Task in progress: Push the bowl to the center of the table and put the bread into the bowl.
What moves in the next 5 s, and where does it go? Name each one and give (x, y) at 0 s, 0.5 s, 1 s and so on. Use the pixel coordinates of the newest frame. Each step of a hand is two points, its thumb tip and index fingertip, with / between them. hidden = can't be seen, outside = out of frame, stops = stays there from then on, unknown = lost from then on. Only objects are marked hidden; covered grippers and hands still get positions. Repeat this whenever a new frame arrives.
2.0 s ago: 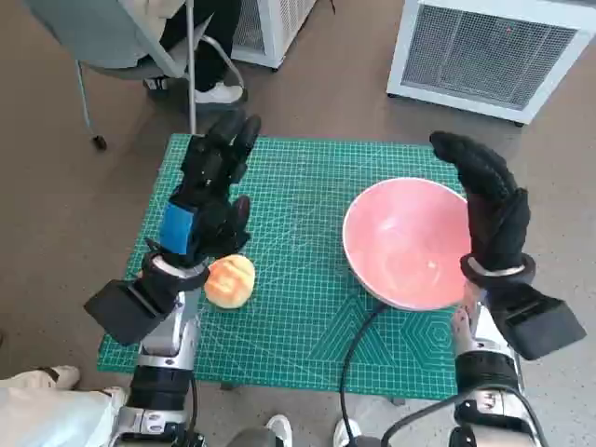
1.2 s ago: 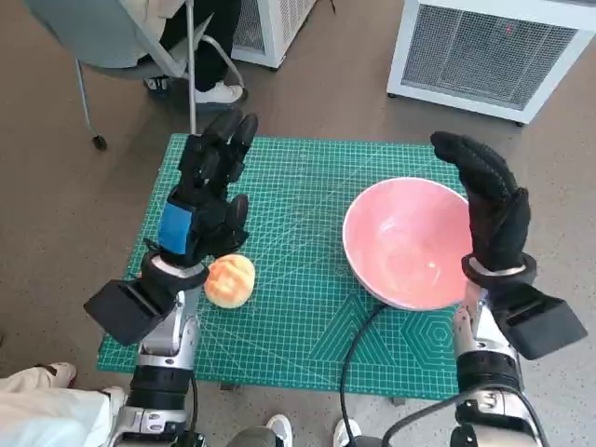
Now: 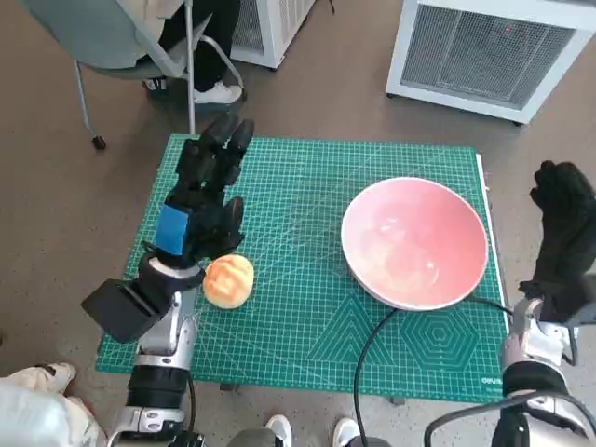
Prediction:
pink bowl: (415, 244) (415, 244) (415, 244) (392, 237) (369, 230) (346, 223) (339, 222) stops
hand on the left: (238, 198)/(250, 121) (231, 197)/(243, 120) (224, 196)/(237, 119) (210, 202)/(221, 125) (197, 209)/(205, 131) (183, 216)/(189, 137) (144, 235)/(141, 158) (117, 248)/(112, 171) (115, 274)/(134, 205) (119, 289)/(167, 230) (124, 296)/(180, 241)
hand on the right: (594, 192)/(547, 163) (577, 206)/(535, 191) (533, 211)/(495, 202) (504, 196)/(467, 189) (476, 180)/(439, 176) (448, 165)/(412, 163) (460, 152)/(423, 150) (487, 131)/(441, 112) (494, 151)/(428, 110) (489, 172)/(413, 122) (489, 175)/(413, 127)

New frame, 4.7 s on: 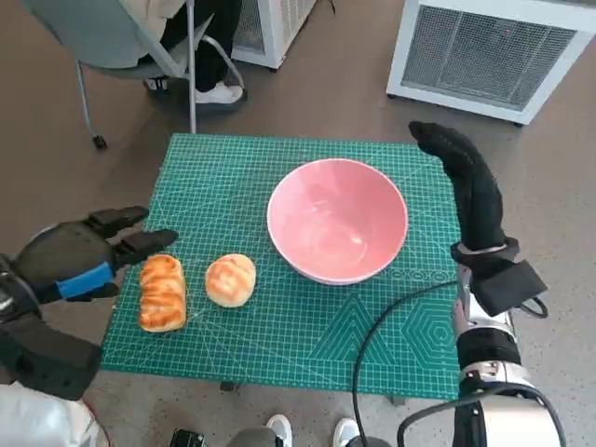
long ridged bread: (162, 293) (162, 293) (162, 293) (162, 293) (164, 292) (168, 291) (165, 292) (149, 270) (153, 212) (218, 170) (292, 159)
hand on the left: (119, 291)/(177, 235) (126, 299)/(183, 245) (134, 308)/(188, 255) (139, 314)/(194, 267) (143, 312)/(201, 272) (150, 306)/(206, 270) (147, 304)/(199, 276) (128, 284)/(178, 253) (126, 232)/(183, 188) (189, 189)/(248, 146) (265, 171)/(324, 138)
hand on the right: (487, 175)/(411, 125) (490, 175)/(414, 128) (493, 174)/(418, 131) (496, 175)/(422, 134) (497, 177)/(425, 136) (498, 180)/(426, 139) stops

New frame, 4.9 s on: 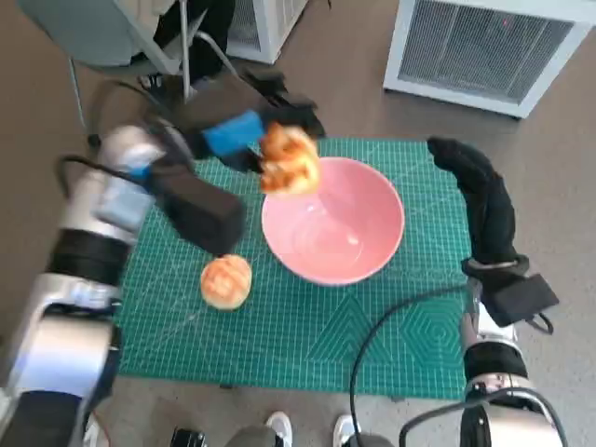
pink bowl: (337, 222) (335, 219) (333, 217) (330, 213) (332, 212) (334, 212) (335, 211) (335, 208) (329, 205) (317, 206) (341, 184)
long ridged bread: (290, 154) (302, 180) (314, 207) (317, 228) (320, 227) (330, 226) (330, 225) (334, 222) (339, 219) (313, 220) (323, 206)
hand on the left: (263, 168)/(322, 134) (273, 185)/(333, 152) (284, 202)/(343, 171) (284, 214)/(343, 162) (264, 224)/(316, 145) (234, 247)/(277, 164) (229, 275)/(266, 195) (234, 286)/(269, 212) (238, 289)/(270, 226) (234, 289)/(266, 244) (236, 288)/(258, 263)
hand on the right: (499, 179)/(428, 142) (507, 181)/(435, 143) (515, 183)/(442, 144) (516, 185)/(443, 144) (514, 186)/(441, 145) (509, 187)/(437, 148) (500, 186)/(429, 149) (498, 184)/(427, 148) (501, 185)/(427, 149) stops

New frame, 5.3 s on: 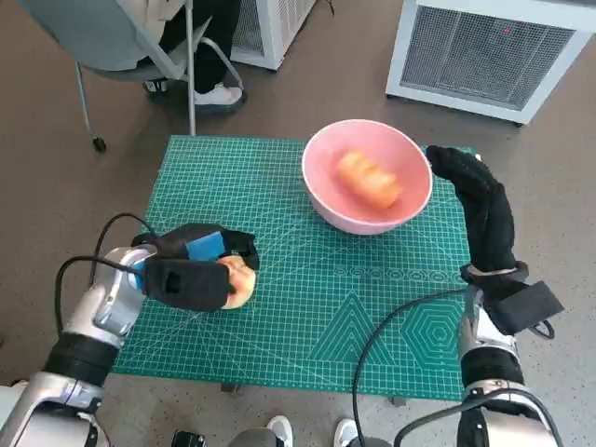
long ridged bread: (369, 180) (371, 183) (364, 195) stops
round bread bun: (230, 281) (226, 285) (231, 257) (269, 204) (308, 163) (333, 157) (335, 174) (338, 192) stops
hand on the left: (235, 291)/(256, 267) (228, 294)/(252, 269) (230, 266)/(255, 237) (267, 215)/(292, 183) (308, 175)/(333, 144) (337, 163)/(363, 128) (340, 165)/(371, 115) (343, 168)/(380, 102) (319, 170)/(341, 95) (296, 173)/(301, 89) (273, 176)/(262, 83)
hand on the right: (500, 185)/(426, 149) (500, 185)/(428, 149) (499, 185)/(427, 149) (500, 185)/(429, 148) (502, 187)/(430, 149) (505, 192)/(434, 152) (509, 196)/(439, 155) (513, 200)/(443, 157) (526, 192)/(447, 139) (540, 183)/(450, 121) (553, 174)/(453, 102)

